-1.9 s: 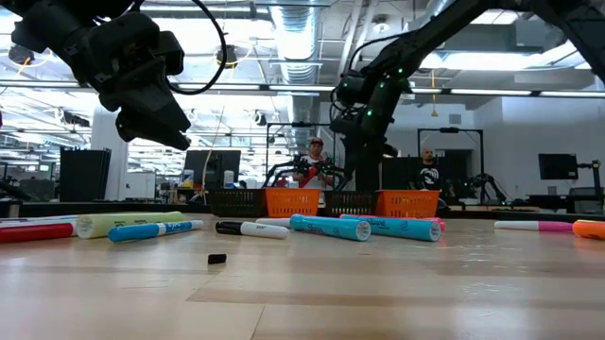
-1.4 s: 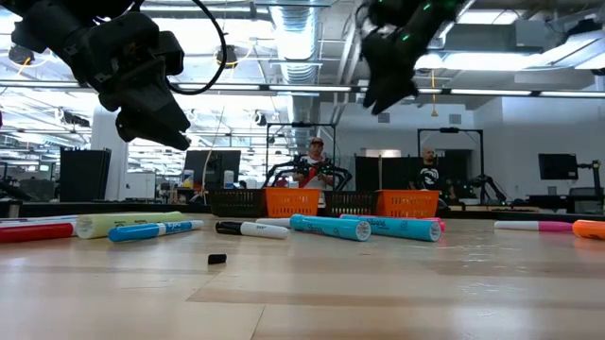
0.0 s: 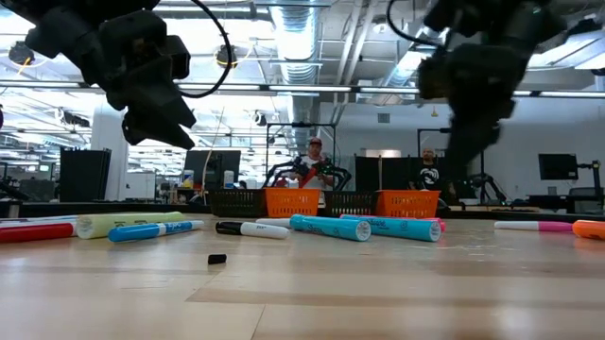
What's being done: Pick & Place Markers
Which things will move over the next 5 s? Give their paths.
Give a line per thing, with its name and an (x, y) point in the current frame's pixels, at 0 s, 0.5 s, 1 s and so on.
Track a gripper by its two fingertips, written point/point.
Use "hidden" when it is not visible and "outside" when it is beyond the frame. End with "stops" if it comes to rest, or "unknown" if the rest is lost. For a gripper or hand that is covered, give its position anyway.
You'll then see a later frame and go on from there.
pink highlighter: (408, 224) (400, 224) (394, 225) (396, 225) (397, 225) (439, 225) (456, 226) (467, 215) (399, 158) (357, 136) (351, 165)
teal highlighter: (390, 227) (375, 228) (362, 229) (364, 229) (366, 229) (377, 228) (399, 227) (411, 227) (429, 226) (446, 225) (463, 225)
robot's right gripper: (446, 168)/(447, 175) (426, 234)/(425, 233) (396, 191)/(398, 193) (396, 195)/(408, 200) (380, 188)/(401, 193) (388, 235)/(409, 233) (402, 237)/(412, 234) (412, 229)/(416, 228) (358, 155)/(362, 155) (331, 130)/(334, 131) (330, 161)/(334, 161)

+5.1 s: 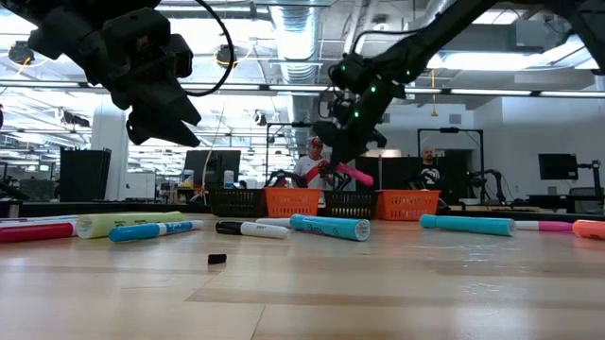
teal highlighter: (467, 225) (481, 224) (495, 224) (510, 223) (518, 223) (515, 223) (515, 223) (502, 214) (478, 199) (380, 132) (349, 130)
robot's right gripper: (332, 166)/(335, 166) (331, 174)/(340, 175) (350, 122)/(357, 124) (435, 131)/(441, 133) (474, 206)/(485, 201) (475, 216)/(486, 210) (491, 237)/(500, 228) (487, 233)/(491, 230) (459, 209)/(463, 208) (361, 130)/(364, 131) (339, 126)/(342, 127)

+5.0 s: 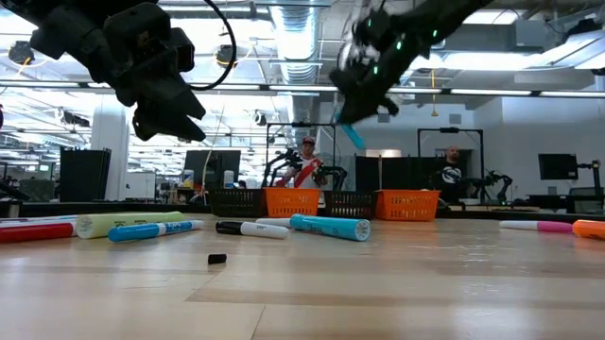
teal highlighter: (349, 130) (349, 172) hidden hidden hidden hidden hidden hidden hidden hidden hidden
teal highlighter: (330, 227) (330, 227) (330, 227) (330, 227) (330, 227) (330, 227) (340, 226) (342, 198) (336, 151) (337, 127) (344, 159)
robot's left gripper: (204, 137)/(204, 118) (204, 137)/(204, 118) (204, 137)/(204, 118) (204, 137)/(204, 118) (204, 138)/(204, 118) (201, 136)/(202, 115) (188, 123)/(183, 101) stops
robot's right gripper: (339, 126)/(342, 127) (335, 165)/(339, 166) (335, 167)/(342, 169) (334, 149)/(343, 153) (317, 147)/(325, 150) (307, 176)/(318, 176) (315, 245)/(335, 239) (326, 254)/(334, 251) (321, 202)/(326, 201) (323, 119)/(327, 119) (338, 171)/(342, 171)

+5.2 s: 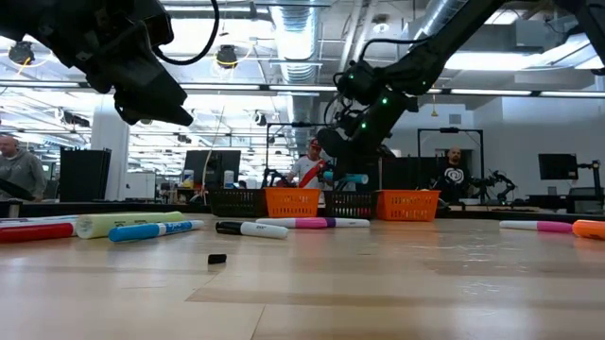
robot's left gripper: (192, 121)/(187, 103) (201, 124)/(201, 108) (199, 124)/(198, 106) (200, 123)/(199, 105) stops
robot's right gripper: (334, 179)/(339, 180) (332, 181)/(342, 182) (384, 144)/(392, 146) (464, 76)/(467, 85) (588, 40)/(557, 57) outside/(594, 120) outside/(579, 174) outside/(601, 190) outside outside outside

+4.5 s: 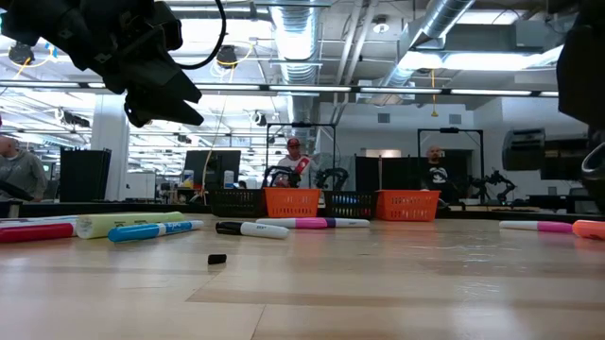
orange highlighter: (596, 230) (600, 233) (589, 234) (509, 224) (406, 195) (350, 161) (339, 153) (348, 162) (354, 173) hidden hidden
robot's left gripper: (202, 120)/(201, 101) (202, 120)/(201, 101) (202, 120)/(201, 101) (202, 120)/(201, 101) (202, 120)/(201, 101) (202, 120)/(201, 101) (202, 120)/(201, 101) (202, 120)/(201, 101) (202, 120)/(201, 101) (200, 120)/(198, 100) (178, 151)/(175, 137)
robot's right gripper: outside outside outside/(587, 244) (515, 234)/(501, 231) (404, 206)/(396, 203) (345, 163)/(343, 160) (347, 159)/(350, 158) (343, 162)/(347, 162) (347, 170)/(355, 170) (349, 167)/(357, 167) (326, 141)/(332, 141)

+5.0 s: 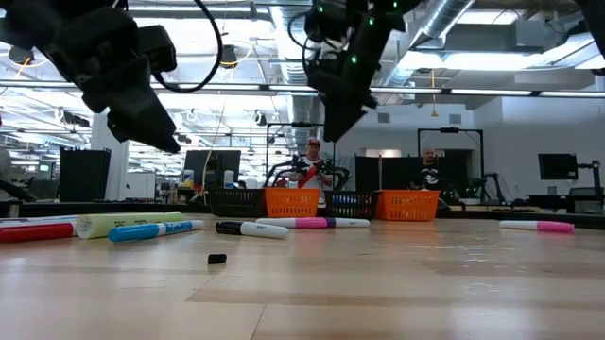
pale yellow highlighter: (130, 224) (130, 224) (130, 224) (130, 224) (130, 224) (130, 224) (130, 224) (130, 224) (127, 224) (121, 223) (152, 172)
robot's left gripper: (178, 151)/(175, 137) (174, 201)/(180, 188) (175, 203)/(181, 189) (203, 154)/(202, 134) (223, 119)/(218, 94) (180, 196)/(185, 187) (167, 205)/(173, 201) (169, 210)/(176, 207) (170, 225)/(180, 223) (171, 225)/(179, 224) (194, 217)/(199, 215)
robot's right gripper: (326, 141)/(332, 141) (307, 106)/(313, 104) (329, 92)/(335, 88) (364, 104)/(368, 102) (402, 62)/(391, 71) (390, 61)/(381, 70) stops

